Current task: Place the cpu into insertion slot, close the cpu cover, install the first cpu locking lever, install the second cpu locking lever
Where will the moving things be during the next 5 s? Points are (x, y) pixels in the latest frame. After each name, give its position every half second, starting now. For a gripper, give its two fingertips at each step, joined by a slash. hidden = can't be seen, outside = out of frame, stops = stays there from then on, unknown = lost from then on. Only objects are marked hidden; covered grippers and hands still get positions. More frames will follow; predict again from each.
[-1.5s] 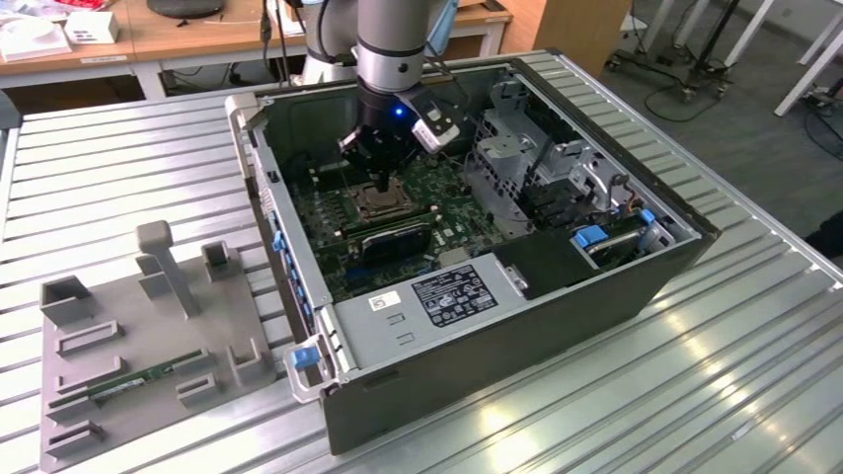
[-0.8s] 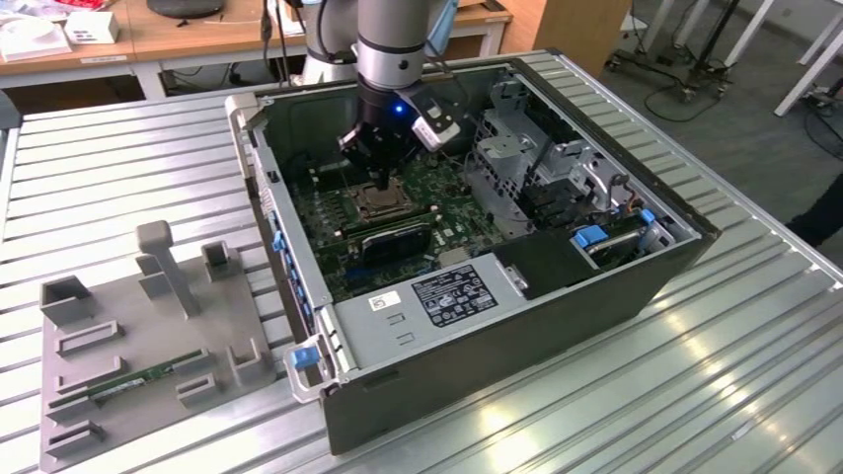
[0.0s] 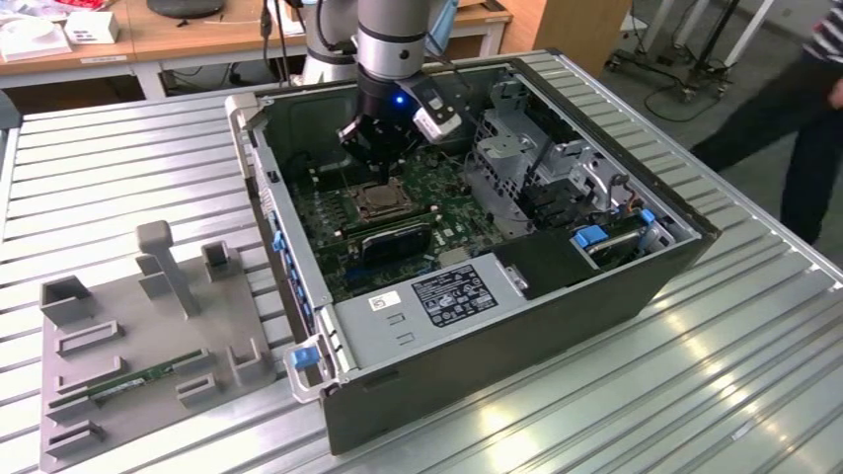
gripper: (382, 182)/(381, 182) (382, 179)/(381, 179) (382, 179)/(381, 179) (378, 180)/(378, 180) (370, 182)/(369, 182) (359, 185)/(359, 185) (349, 187)/(349, 187) (340, 189)/(340, 189) (337, 190)/(336, 190) stops

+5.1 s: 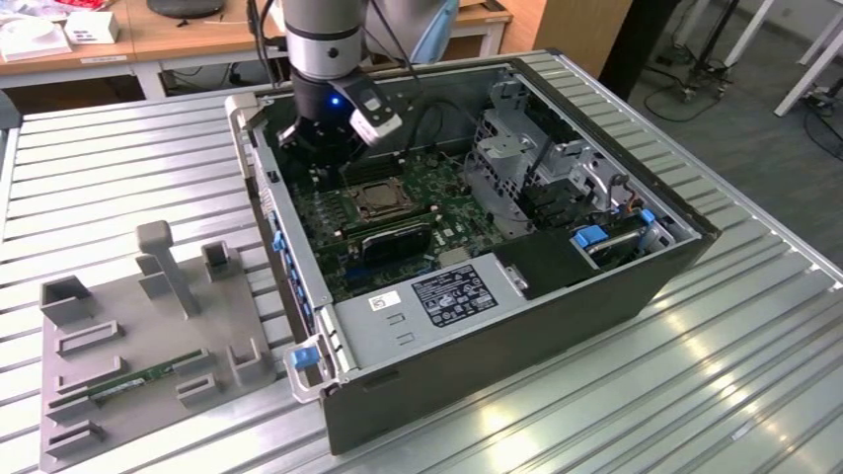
gripper: (334, 186)/(333, 186) (333, 184)/(332, 184) (332, 182)/(332, 182) (332, 180)/(332, 180) (332, 177)/(332, 177) (332, 176)/(332, 176) (331, 175)/(331, 175) stops

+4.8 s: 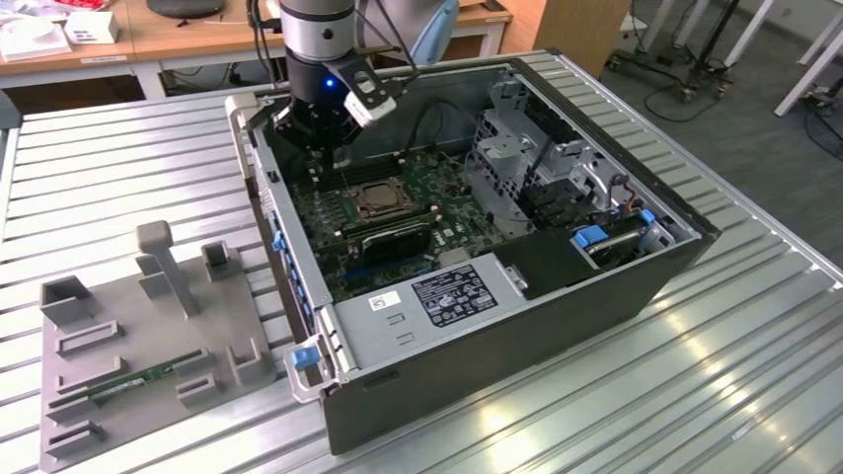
metal cpu locking lever: (345, 176) (345, 176) (345, 176) (345, 175) (347, 172) (352, 171) (359, 170) (366, 170) stops
gripper: (328, 169)/(328, 169) (328, 169)/(328, 169) (330, 168)/(329, 168) (333, 167)/(332, 167) (337, 166)/(337, 167) (343, 165)/(343, 165) (351, 163)/(350, 163) stops

